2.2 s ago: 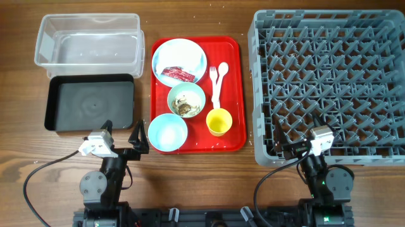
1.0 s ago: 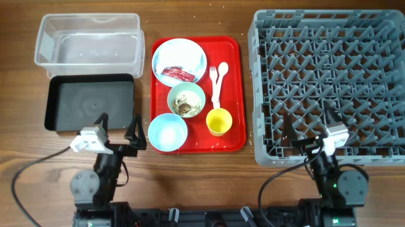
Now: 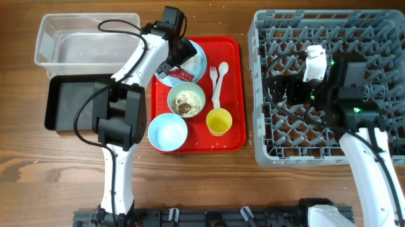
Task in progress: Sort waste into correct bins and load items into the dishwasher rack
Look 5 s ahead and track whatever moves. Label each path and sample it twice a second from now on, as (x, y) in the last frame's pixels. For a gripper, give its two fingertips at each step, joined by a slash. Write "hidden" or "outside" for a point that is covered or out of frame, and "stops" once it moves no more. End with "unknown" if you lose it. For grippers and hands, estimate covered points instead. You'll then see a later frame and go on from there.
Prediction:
white crumpled napkin: (180, 59) (182, 63) (106, 53) (103, 52) stops
red wrapper: (178, 74) (178, 73) (109, 42) stops
green bowl: (186, 100) (186, 100) (186, 100) (186, 100) (187, 100) (160, 98) (115, 95) (91, 88) (112, 81) (154, 90) (188, 104)
rice and food scraps: (186, 104) (186, 104) (186, 104) (186, 104) (187, 103) (157, 104) (108, 107) (93, 110) stops
robot's left gripper: (168, 71)/(191, 56) (175, 64)/(175, 64) (95, 47)/(107, 33) (160, 61)/(183, 55) (202, 100)/(214, 101) (203, 95)/(203, 95) (117, 83)/(117, 83) (83, 77)/(83, 76) (81, 76)/(80, 75) (201, 102)/(201, 102) (193, 94)/(214, 98)

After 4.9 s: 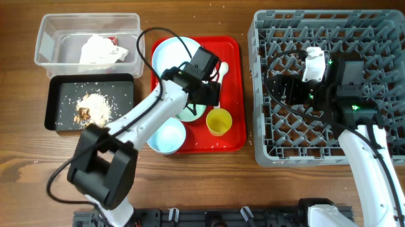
green bowl: (188, 105) (187, 103) (187, 103) (187, 103) (187, 103) (187, 103) (187, 103) (187, 103) (232, 66) (309, 3) (290, 24)
yellow cup: (219, 122) (219, 122) (219, 71) (219, 61) (245, 82) (284, 118) (283, 129) stops
robot's left gripper: (196, 95)/(216, 98) (198, 116)/(214, 119) (210, 75)/(210, 75) (211, 64)/(211, 64) (198, 61)/(204, 57) (159, 65)/(174, 61) (155, 67)/(172, 63) (125, 57)/(145, 50) (117, 60)/(146, 49) stops
robot's right gripper: (267, 81)/(295, 79) (267, 81)/(295, 79) (252, 74)/(271, 67) (222, 72)/(226, 55) (254, 64)/(260, 63) (287, 128)/(307, 134) (268, 115)/(295, 120) (202, 91)/(221, 91) (206, 108)/(207, 108) (319, 6)/(319, 6) (297, 25)/(297, 25)

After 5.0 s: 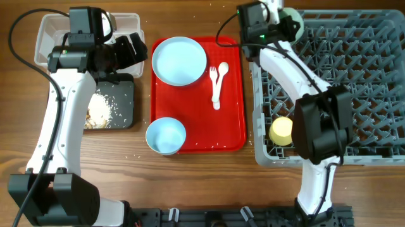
green bowl: (290, 24) (274, 54) hidden (273, 55) stops
light blue bowl: (166, 135) (166, 135) (166, 135) (193, 120) (289, 74) (301, 71) (284, 85) (276, 96) stops
robot's right gripper: (297, 25)/(297, 25) (251, 43)/(275, 28) (173, 117)/(198, 115) (187, 134)/(188, 134) (342, 76)/(343, 76) (309, 69)/(311, 67) (279, 84)/(292, 70) (229, 66)/(259, 48) (195, 44)/(217, 45) (202, 67)/(211, 71) (202, 76)/(202, 77)

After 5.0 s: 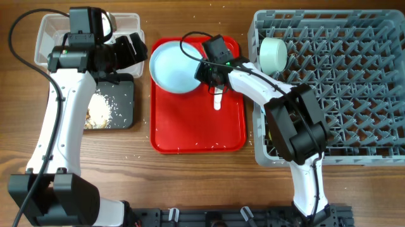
light blue plate: (177, 67) (226, 30) (313, 32) (309, 44) stops
white plastic spoon: (221, 82) (221, 82) (221, 82) (221, 82) (221, 82) (220, 82) (219, 82) (220, 78) (244, 75) (304, 115) (297, 121)
robot's right gripper: (202, 76)/(202, 77) (263, 28)/(263, 28) (346, 30)/(346, 30) (292, 38)/(327, 30) (208, 66)/(228, 68) (211, 82)/(227, 85) (215, 89)/(217, 90) (214, 86)/(217, 86) (255, 79)/(259, 79) (306, 118)/(311, 118) (295, 88)/(309, 89)

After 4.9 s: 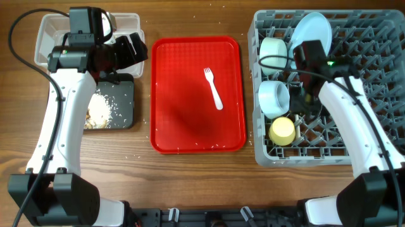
white plastic fork: (213, 88) (213, 88) (213, 88) (211, 90) hidden (315, 126) (308, 131) stops
robot's right gripper: (301, 109)/(317, 110) (205, 54)/(219, 50) (205, 75)/(215, 73) (208, 79)/(209, 79) (294, 71)/(295, 71) (304, 95)/(329, 90) (304, 72)/(349, 65) (315, 84)/(362, 82) (285, 116)/(319, 112) stops

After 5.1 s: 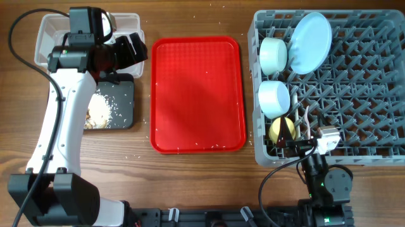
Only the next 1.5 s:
robot's left gripper: (116, 61)/(145, 49) (116, 64)/(146, 58) (109, 115)/(138, 113) (108, 121)/(137, 119)

